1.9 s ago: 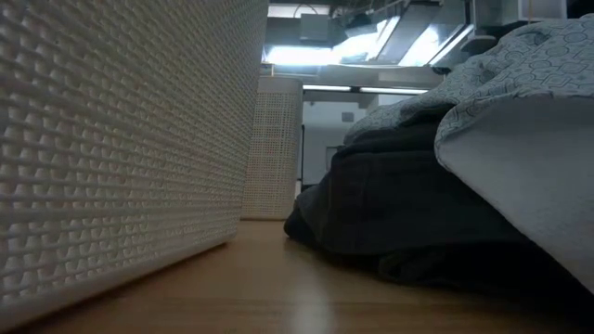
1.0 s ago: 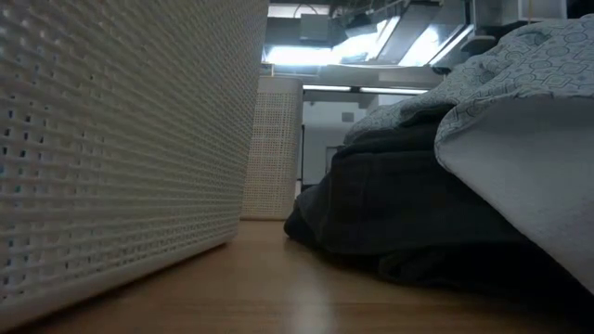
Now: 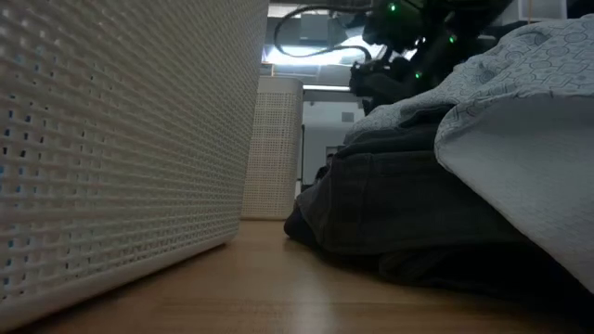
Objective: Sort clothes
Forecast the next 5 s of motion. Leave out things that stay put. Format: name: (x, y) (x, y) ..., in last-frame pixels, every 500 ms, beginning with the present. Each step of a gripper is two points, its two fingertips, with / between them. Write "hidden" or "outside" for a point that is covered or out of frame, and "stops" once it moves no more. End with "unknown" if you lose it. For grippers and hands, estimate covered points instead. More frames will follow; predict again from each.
grey and teal sock: hidden hidden hidden (337, 113) (326, 92) (317, 74) hidden hidden hidden hidden hidden
left gripper: (394, 153)/(418, 148) (394, 184)/(410, 181) (375, 156)/(385, 155) (348, 96)/(354, 97) (318, 71)/(326, 72) (301, 68)/(309, 68) outside outside outside outside (401, 69)/(406, 65)

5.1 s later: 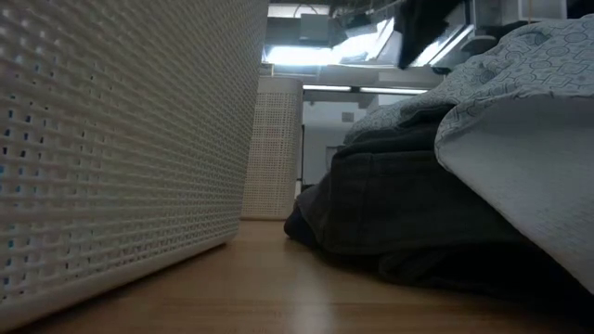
teal garment: hidden hidden hidden hidden (581, 48) (519, 38) (458, 28) (394, 24) (353, 33) hidden hidden
light patterned garment: (515, 130) (515, 130) (515, 130) (513, 134) (510, 137) (508, 144) (505, 151) (503, 156) stops

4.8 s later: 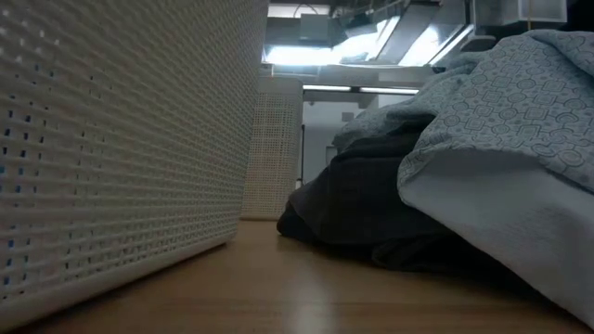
light patterned garment: (503, 156) (503, 156) (503, 156) (503, 156) (503, 156) (503, 156) (503, 156) (506, 155) (511, 144) (485, 93) (459, 72)

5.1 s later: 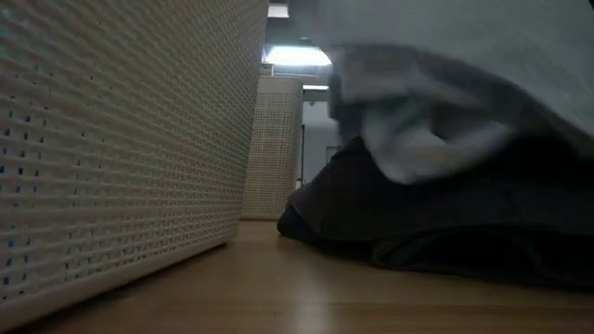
light patterned garment: (455, 70) (355, 52) (303, 26) (283, 19) (269, 21) (270, 25) (277, 28) stops
left gripper: outside outside outside outside outside outside outside outside (355, 59)/(372, 63) (325, 93)/(338, 102) outside

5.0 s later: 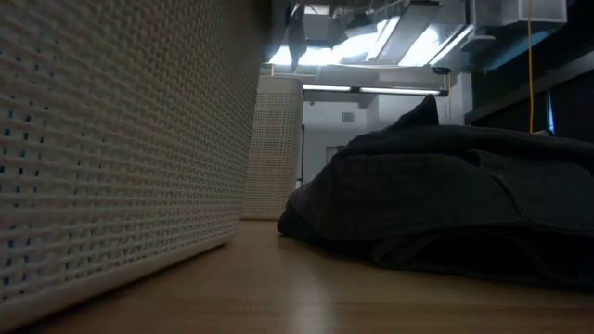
white woven basket: (119, 144) (119, 144) (114, 143) (113, 143) (113, 143) (113, 143) (112, 142) (108, 140) stops
light patterned garment: (277, 28) (277, 26) (270, 22) (268, 22) (267, 22) (267, 22) (264, 19) (254, 12) (249, 7) (249, 7) hidden

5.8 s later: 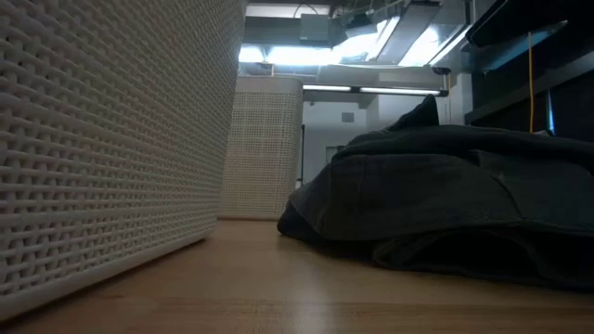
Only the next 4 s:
dark grey trousers: (455, 202) (455, 202) (455, 202) (455, 202) (455, 202) (456, 209) (458, 212) (464, 195) (461, 153)
navy garment: (392, 230) (392, 230) (392, 230) (392, 230) (392, 230) (396, 230) (399, 230) (403, 225) (407, 221)
right gripper: (466, 36)/(479, 47) (466, 36)/(479, 47) (479, 53)/(496, 59) (479, 72)/(526, 72) (450, 114)/(514, 129) (450, 186)/(541, 202) (477, 215)/(536, 225) (485, 176)/(507, 180) outside

